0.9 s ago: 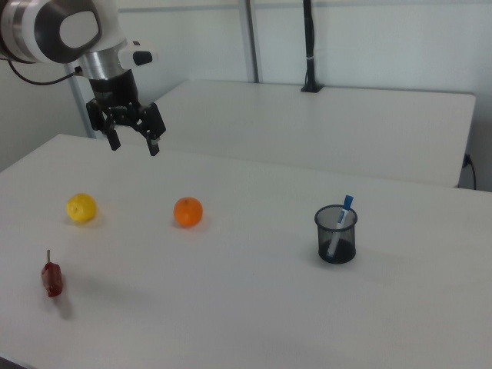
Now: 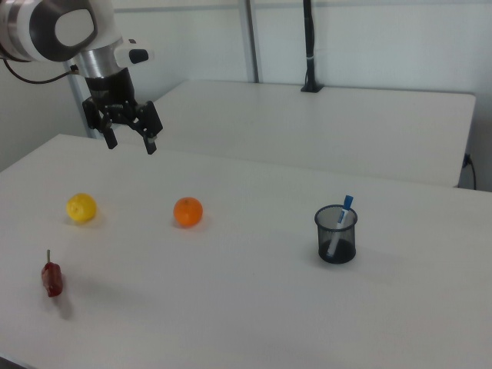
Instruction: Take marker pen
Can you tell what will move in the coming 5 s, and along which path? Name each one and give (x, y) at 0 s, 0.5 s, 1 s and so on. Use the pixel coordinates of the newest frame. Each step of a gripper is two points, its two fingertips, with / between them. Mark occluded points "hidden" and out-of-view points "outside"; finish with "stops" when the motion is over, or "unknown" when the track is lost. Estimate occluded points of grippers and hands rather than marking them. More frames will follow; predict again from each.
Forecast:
blue and white marker pen: (339, 227) (339, 227) (339, 227) (339, 227) (339, 227) (339, 227) (339, 227) (340, 225) (345, 212) (350, 198) (323, 177)
gripper: (152, 153)/(116, 148) (183, 147)/(149, 142) (247, 147)/(215, 141) (299, 162)/(270, 151) (340, 179)/(312, 167) (358, 196)/(332, 185) (358, 206)/(339, 197) (356, 205)/(346, 201) (355, 202)/(350, 200) (363, 175)/(358, 173) (362, 137)/(356, 135)

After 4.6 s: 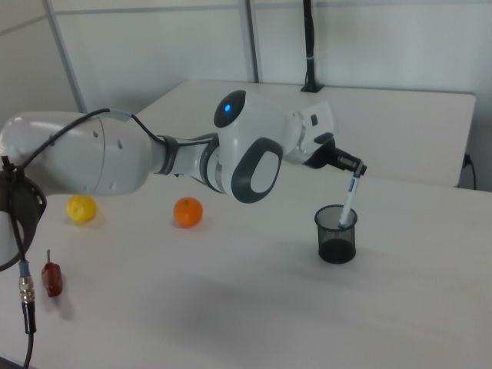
blue and white marker pen: (351, 197) (319, 174) (288, 151) (241, 159) (185, 186) (129, 213) (124, 232) (126, 241) (128, 248) (129, 254) (125, 252)
gripper: (364, 170)/(358, 168) (361, 133)/(355, 131) (321, 112)/(315, 110) (243, 138)/(238, 136) (177, 173)/(171, 170) (140, 199)/(135, 197) (143, 217)/(138, 215) (145, 232)/(140, 230) (152, 235)/(127, 224) (153, 214)/(124, 202) (152, 176)/(122, 162)

